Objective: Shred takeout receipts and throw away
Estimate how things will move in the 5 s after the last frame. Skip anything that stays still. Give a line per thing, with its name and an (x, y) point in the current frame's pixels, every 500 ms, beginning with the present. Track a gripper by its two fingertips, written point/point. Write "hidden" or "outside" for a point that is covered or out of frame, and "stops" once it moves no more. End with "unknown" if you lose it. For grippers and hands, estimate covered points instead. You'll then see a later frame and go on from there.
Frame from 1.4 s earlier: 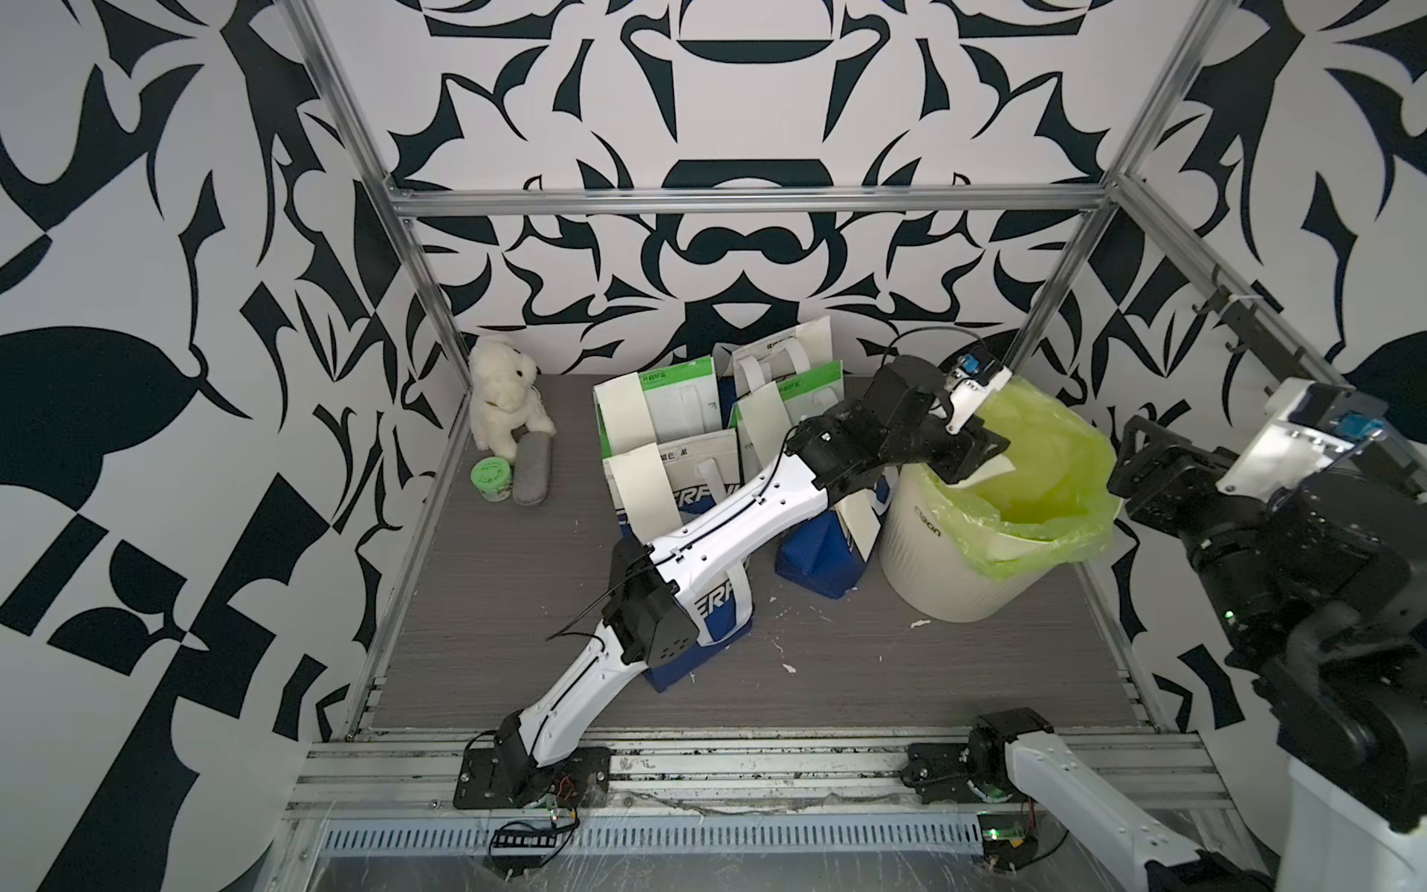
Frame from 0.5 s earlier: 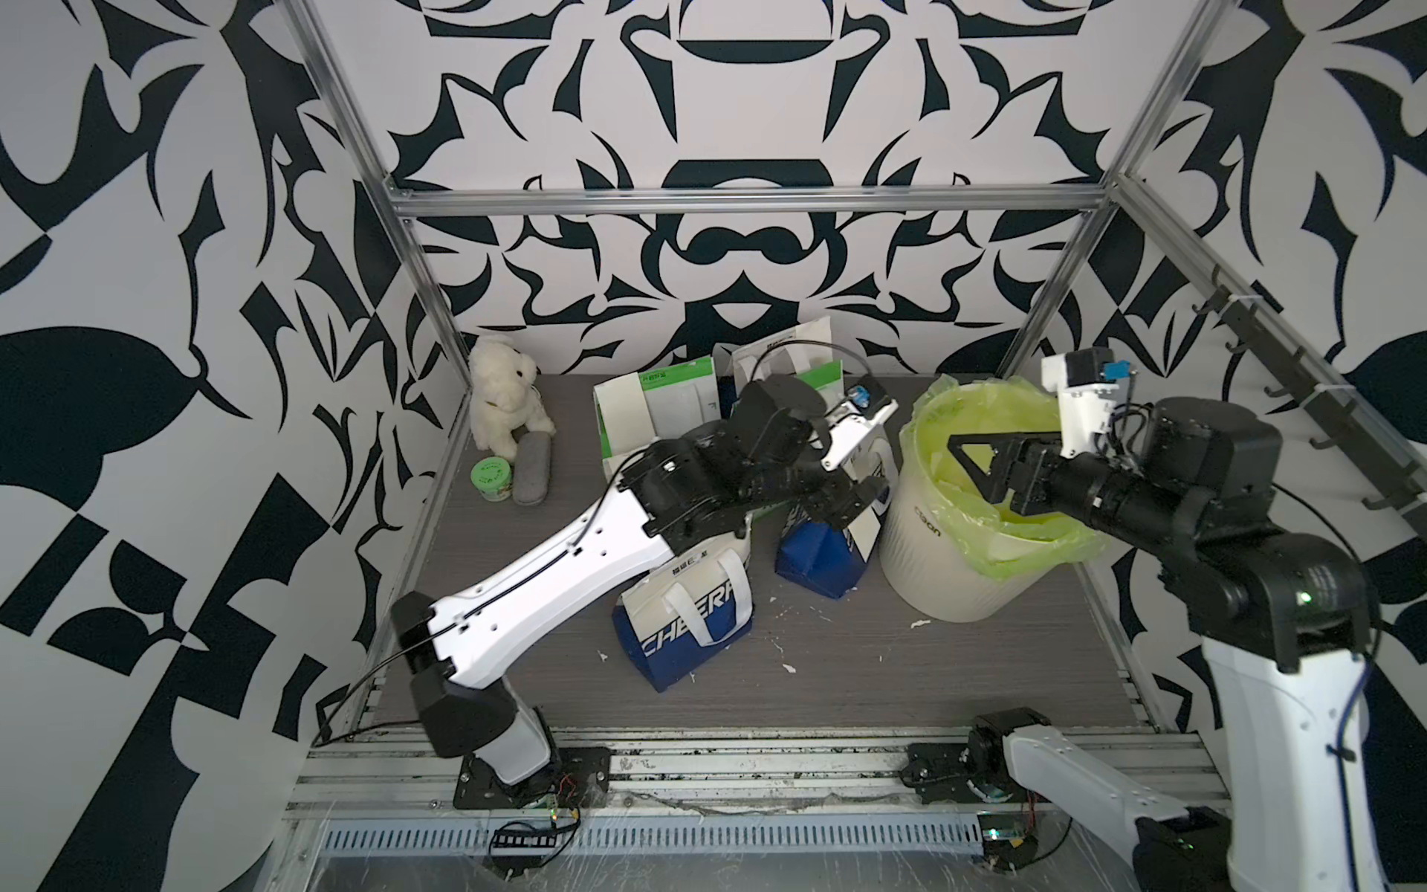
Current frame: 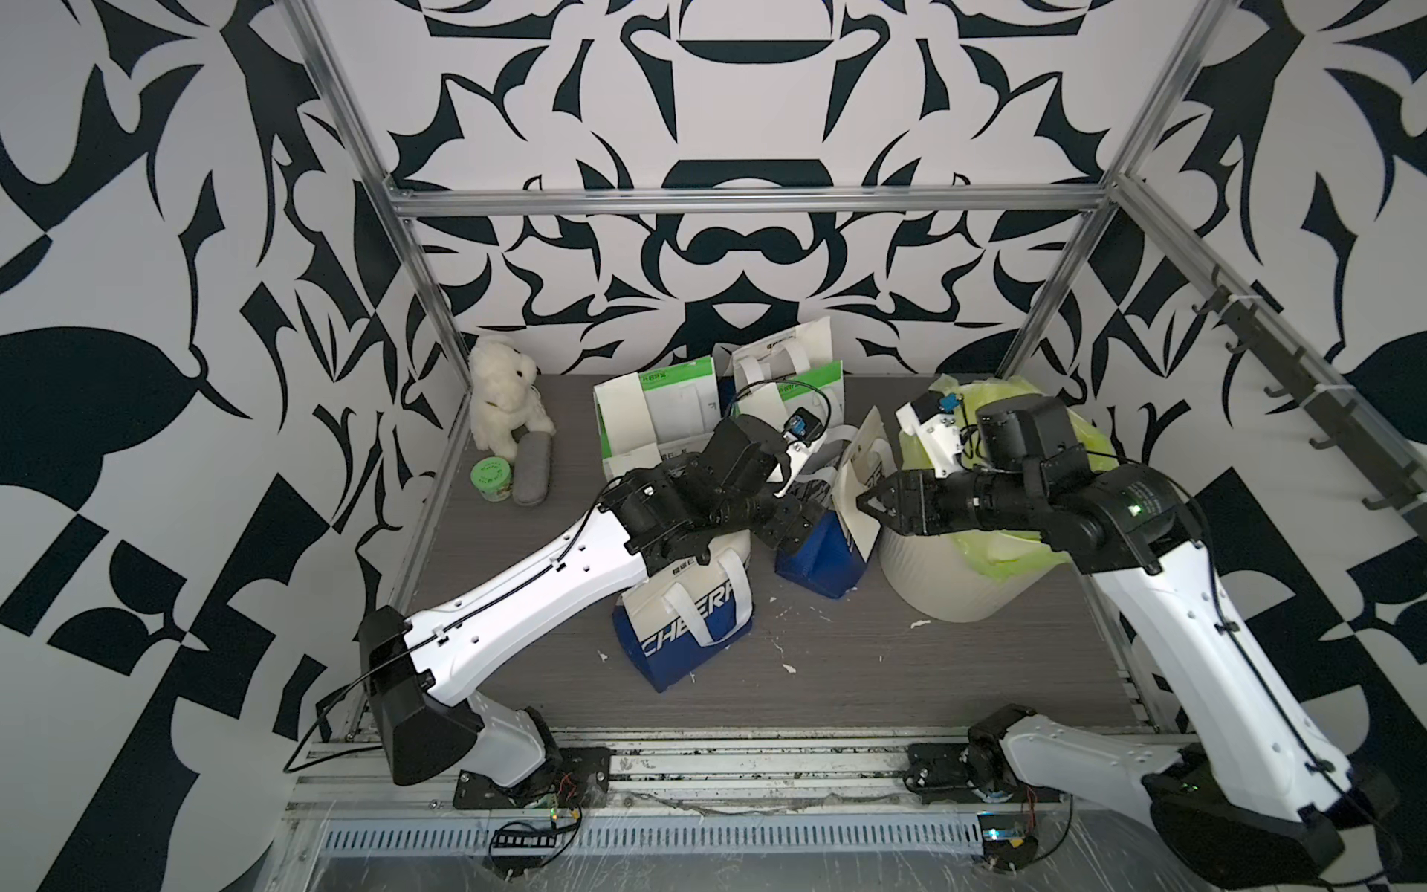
white bin with green liner: (997, 502) (1012, 492) (1028, 483) stops
white receipt: (854, 511) (851, 508) (847, 506) (830, 508) (805, 518) (803, 529) (805, 534) (807, 529) (816, 525) stops
blue and white takeout bag: (832, 522) (833, 519) (833, 517) (826, 519) (810, 527) (805, 532) (805, 535) (808, 531) stops
left gripper: (830, 488)/(816, 515) (830, 487)/(819, 508) (831, 485)/(823, 501) (815, 487)/(808, 500) (787, 495)/(780, 506) (783, 498)/(776, 509) (783, 500)/(777, 511) (787, 504)/(780, 513) (788, 504)/(781, 513) (791, 493)/(784, 504) (790, 487)/(782, 502)
right gripper: (858, 495)/(863, 511) (868, 482)/(876, 500) (877, 469)/(889, 488) (868, 463)/(886, 483) (825, 468)/(849, 490) (793, 479)/(809, 496) (788, 486)/(797, 496) (791, 482)/(796, 489) (799, 475)/(803, 482) (800, 477)/(805, 484) (810, 474)/(813, 480)

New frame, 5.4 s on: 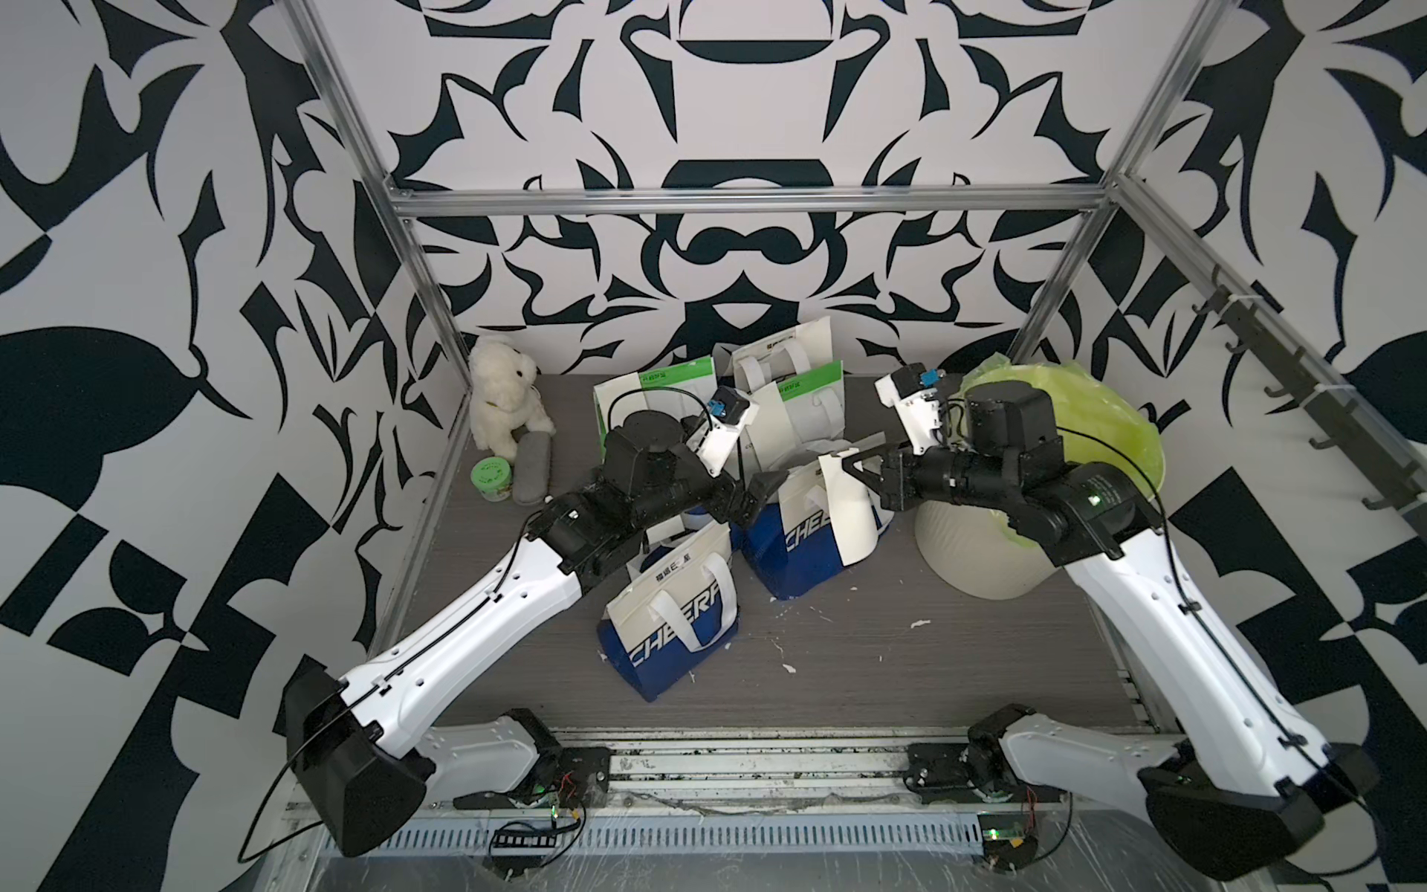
left gripper: (785, 473)/(769, 504) (809, 450)/(827, 484) (821, 456)/(830, 475) (828, 465)/(828, 472) (824, 474)/(824, 481) (820, 483)/(820, 489) (821, 484)/(821, 491) (825, 480)/(825, 488) stops

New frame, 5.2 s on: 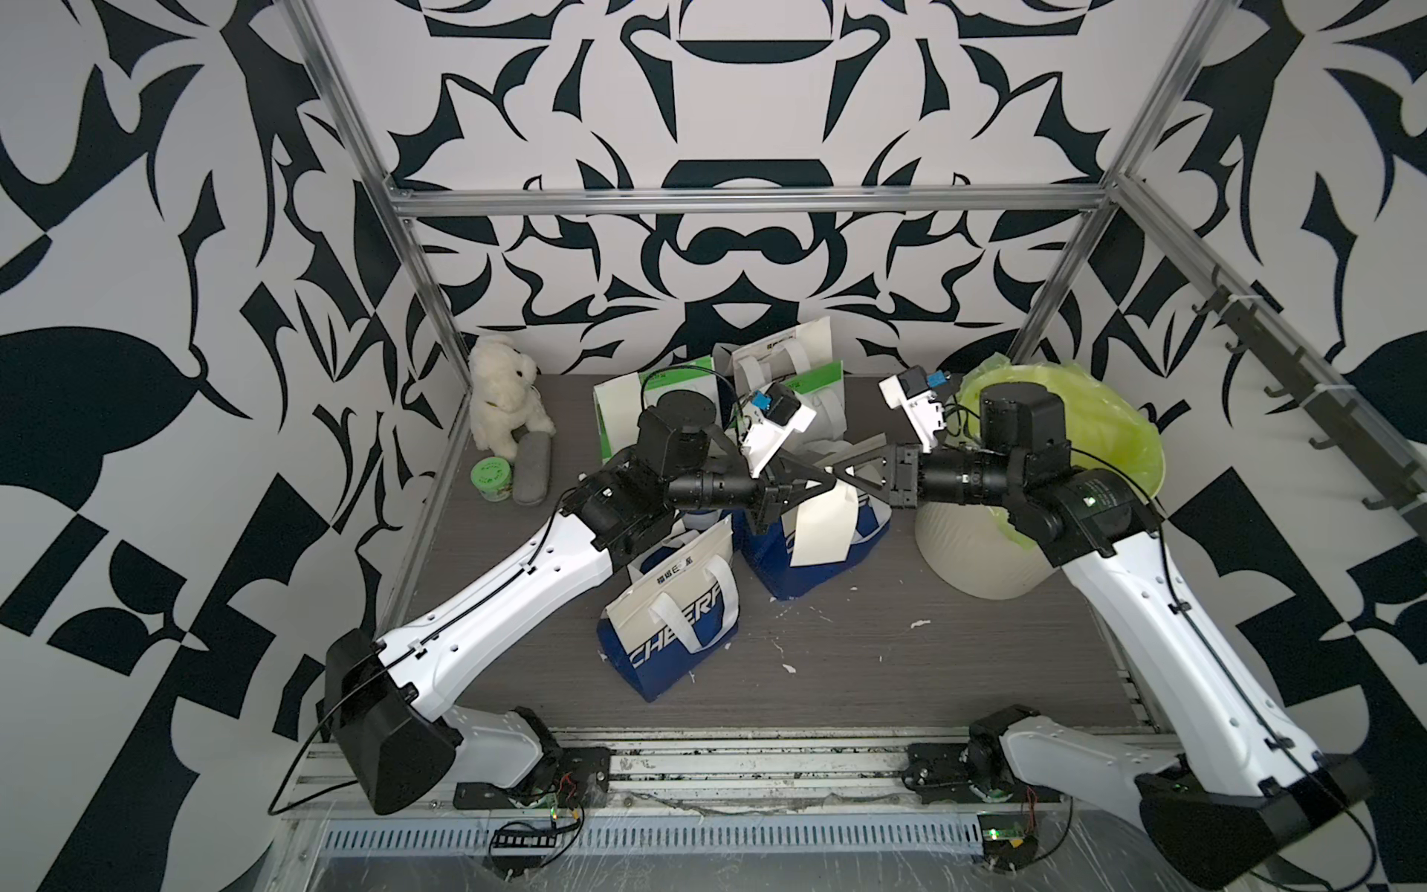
white receipt: (825, 520) (799, 514) (773, 509) (747, 504) (761, 499) (775, 494) (789, 488) (792, 495) (794, 502) (796, 508) (802, 527)
left gripper: (834, 475)/(834, 484) (809, 471)/(809, 479) (785, 466)/(785, 474) (760, 462)/(760, 468) (768, 453)/(768, 460) (777, 445)/(777, 452) (785, 437)/(785, 444) (773, 450)/(783, 467) (761, 462)/(780, 490) (749, 475)/(778, 513) (777, 490)/(797, 520)
right gripper: (830, 464)/(830, 471) (892, 444)/(893, 450) (954, 424)/(957, 429) (1017, 404)/(1021, 408) (947, 419)/(952, 427) (877, 435)/(883, 445) (807, 450)/(814, 464) (806, 472)/(812, 484) (804, 494)/(809, 504) (803, 515)/(807, 524) (801, 528)/(805, 535)

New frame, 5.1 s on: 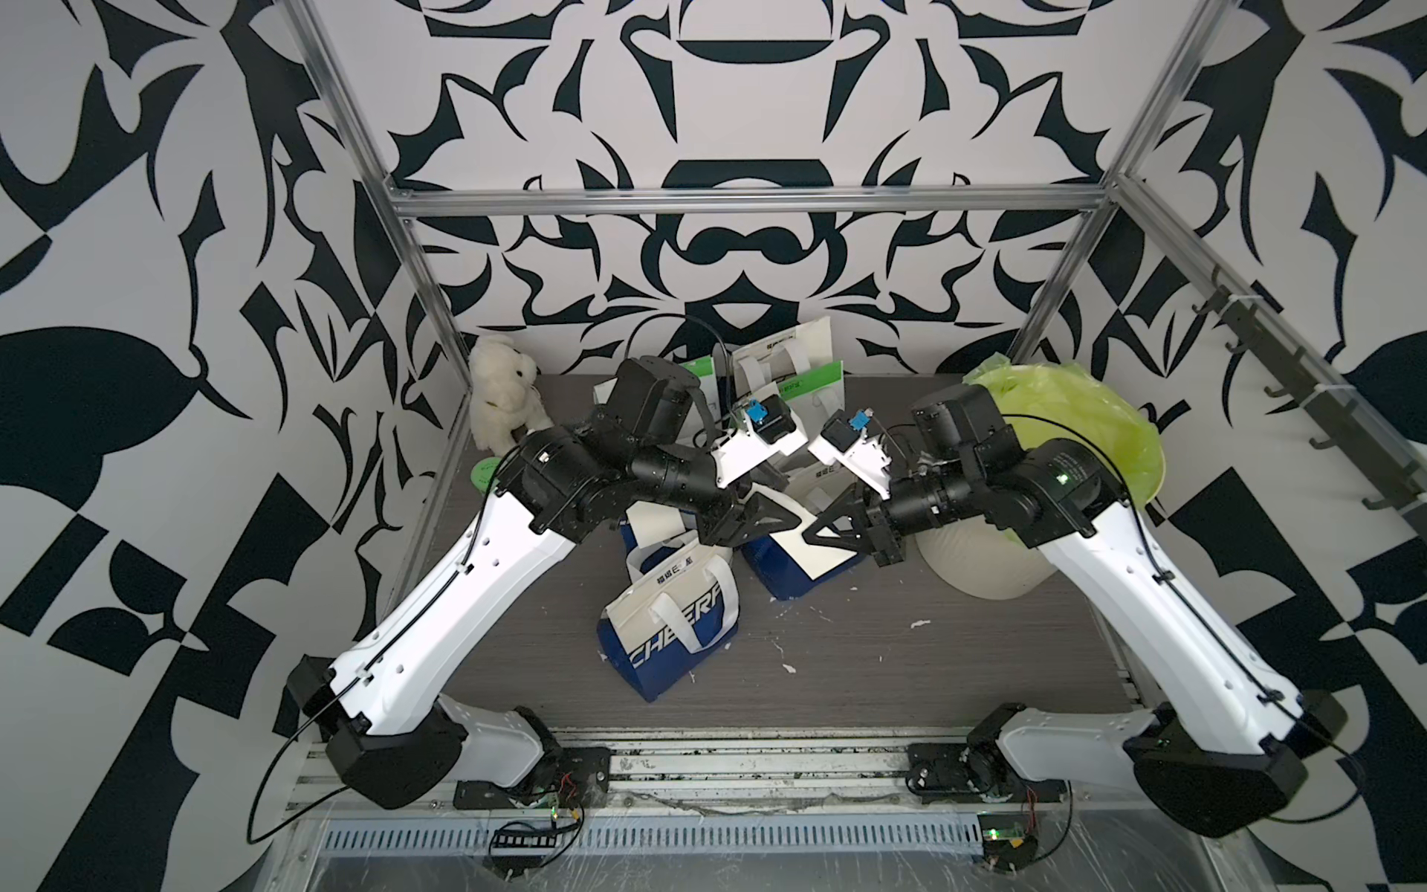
white receipt: (803, 531) (801, 533) (799, 534) (794, 537) (789, 537) (789, 526) (789, 527) (789, 528) (789, 529) (789, 529) (773, 517)
left gripper: (783, 493)/(800, 522) (791, 497)/(801, 517) (799, 502)/(802, 513) (797, 509)/(797, 515) (789, 513)/(789, 520) (787, 504)/(787, 511) (787, 505)/(787, 512) (787, 506)/(787, 512) (787, 506)/(787, 513) (785, 504)/(785, 511) (768, 495)/(768, 501)
right gripper: (800, 531)/(805, 537) (799, 531)/(803, 538) (797, 531)/(801, 539) (794, 526)/(797, 535) (791, 517)/(791, 526) (787, 508)/(787, 515) (788, 508)/(788, 515) (789, 508)/(789, 515) (789, 508)/(789, 515) (787, 508)/(787, 515) (793, 493)/(795, 500)

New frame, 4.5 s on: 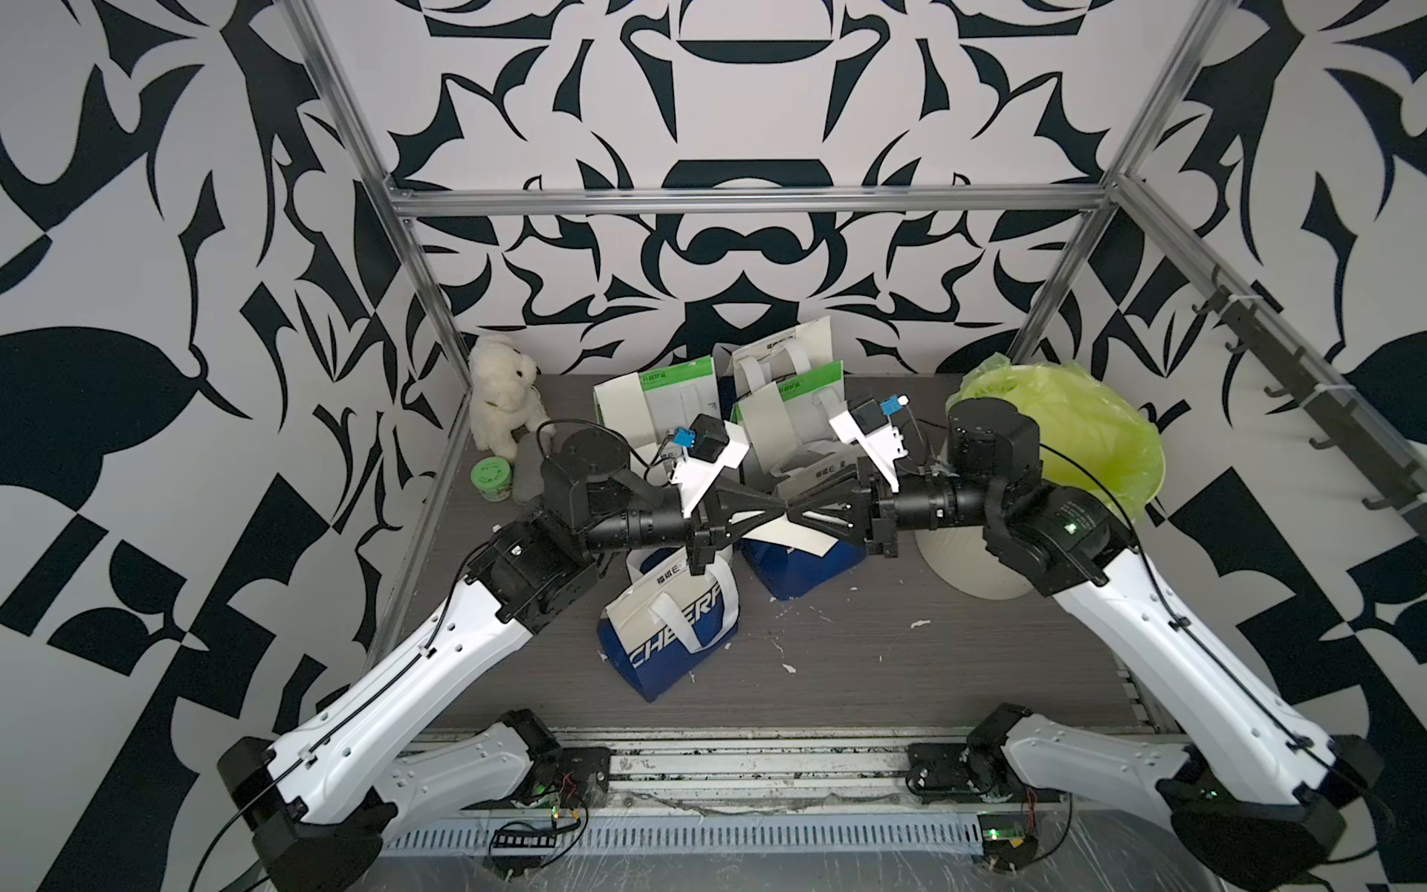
white receipt: (789, 529) (773, 517) (757, 506) (753, 499) (767, 496) (778, 494) (785, 493) (784, 490) (773, 467) (914, 402) hidden
left gripper: (785, 504)/(785, 511) (768, 495)/(768, 501) (751, 485)/(751, 492) (752, 476)/(752, 483) (774, 470)/(774, 476) (785, 467)/(785, 474) (793, 466)/(793, 473) (797, 466)/(797, 473) (802, 468)/(802, 476) (753, 454)/(744, 486) (721, 459)/(706, 502)
right gripper: (787, 508)/(787, 515) (793, 493)/(795, 500) (799, 478)/(803, 484) (879, 443)/(884, 451) (980, 402)/(990, 420) (942, 394)/(969, 432) (854, 436)/(867, 472) (790, 477)/(790, 498) (784, 474)/(785, 486) (919, 421)/(923, 430) (971, 416)/(986, 427)

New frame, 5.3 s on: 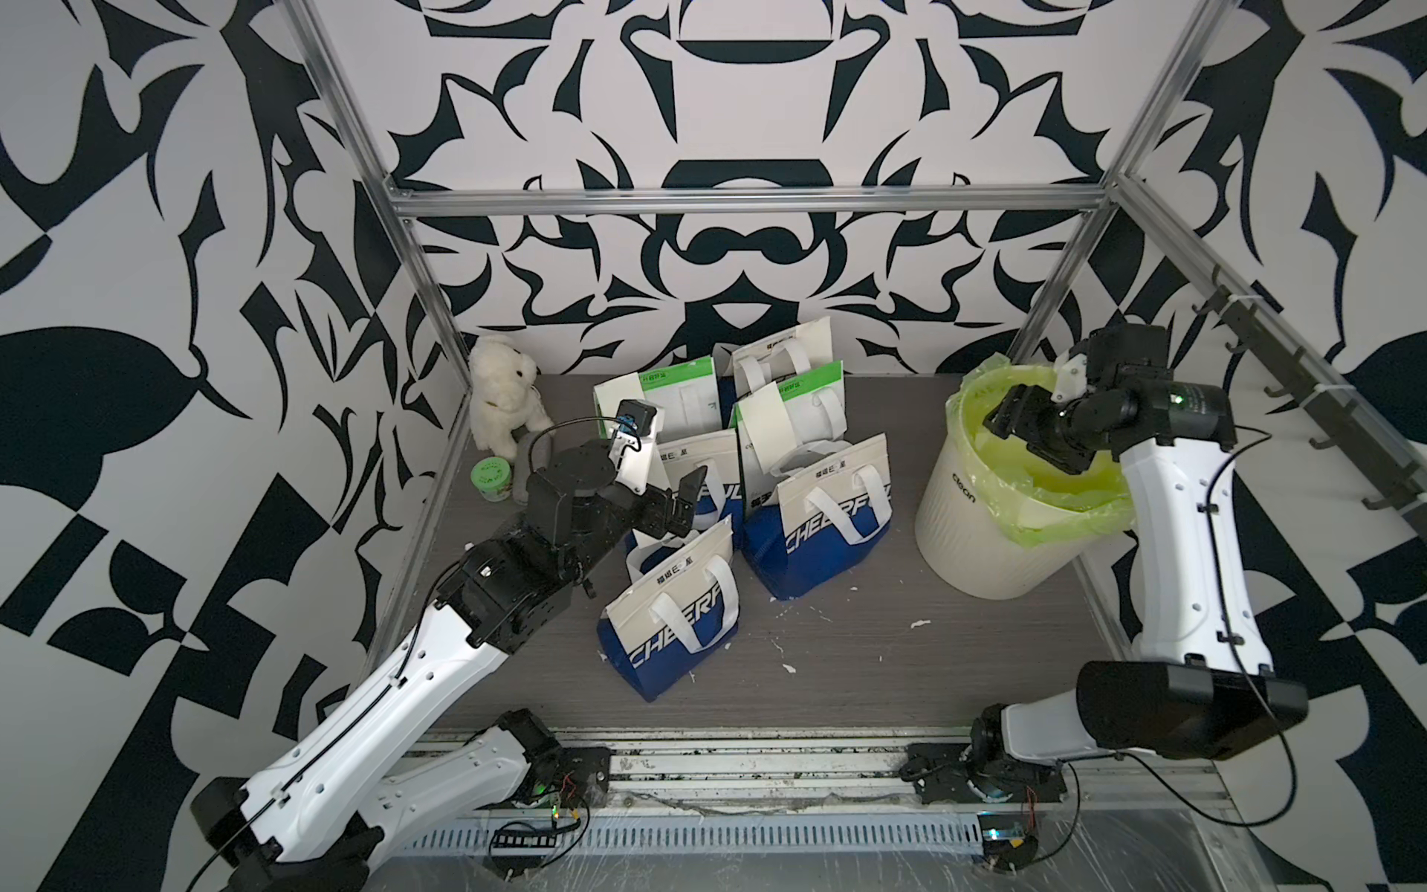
white receipt: (649, 493) (649, 493) (649, 493) (642, 486) (634, 478) (627, 473) (625, 477) (635, 487) (634, 492) stops
left gripper: (707, 466)/(689, 513) (622, 439)/(618, 477) (620, 453)/(615, 473) (621, 457)/(617, 473) (621, 461)/(619, 473) (613, 462)/(611, 476) (576, 451)/(578, 488) (582, 446)/(584, 479) (591, 449)/(591, 479) (601, 451)/(599, 479) (609, 455)/(606, 479)
right gripper: (985, 421)/(1008, 435) (932, 381)/(957, 417) (745, 413)/(758, 433) (704, 424)/(715, 440) (664, 435)/(672, 447) (631, 443)/(637, 452) (630, 444)/(635, 451) (634, 453)/(638, 462) (627, 456)/(631, 464) (620, 458)/(624, 465) (615, 459)/(620, 466)

